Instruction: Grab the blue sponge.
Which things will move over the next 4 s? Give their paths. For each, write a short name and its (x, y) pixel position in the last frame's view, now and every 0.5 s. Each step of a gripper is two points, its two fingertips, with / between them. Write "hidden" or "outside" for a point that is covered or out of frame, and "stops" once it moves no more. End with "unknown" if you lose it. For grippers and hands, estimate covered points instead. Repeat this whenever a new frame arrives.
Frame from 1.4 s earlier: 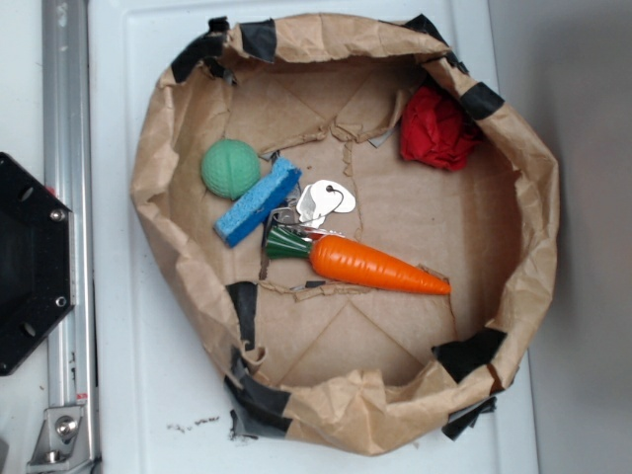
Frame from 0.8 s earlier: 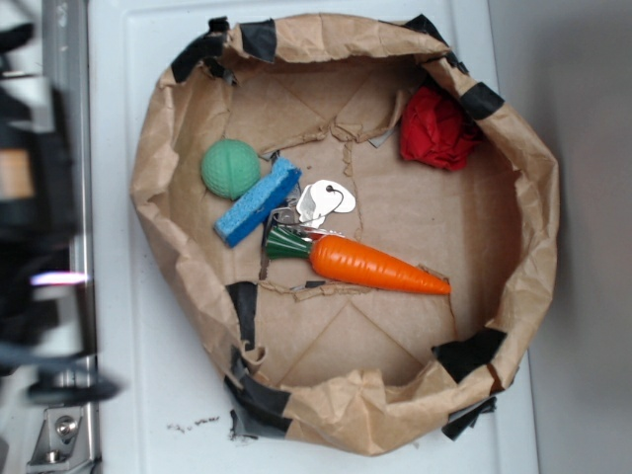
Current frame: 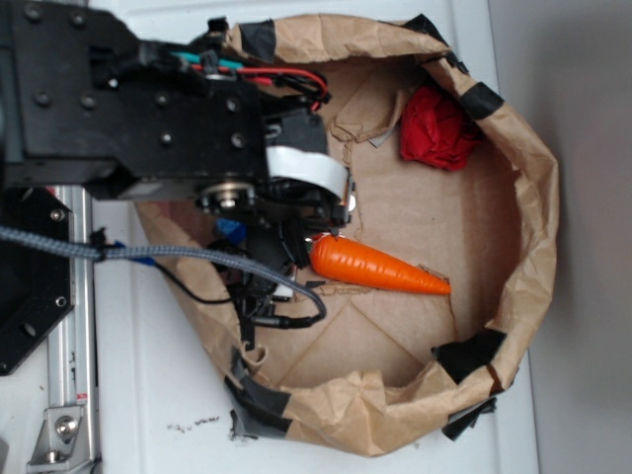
blue sponge: (258, 201) (268, 188) (275, 180) (282, 180) (297, 179) (313, 178) (315, 172) (349, 164) hidden
green ball: hidden hidden (233, 199) hidden hidden (244, 208) (236, 194) (242, 195) (243, 196)
orange toy carrot: (354, 262) (349, 263) (342, 263) (334, 261) (336, 263) (337, 264) (339, 261) stops
bunch of silver keys: (314, 208) (312, 210) (308, 213) (306, 220) (313, 221) (320, 223) stops
black robot gripper: (249, 153)/(272, 213) (264, 152)/(288, 210) (265, 153)/(289, 209) (253, 158)/(273, 212) (271, 158)/(288, 207) (290, 158)/(302, 202) (288, 152)/(299, 198) (316, 143)/(329, 195) (351, 183)/(362, 236)

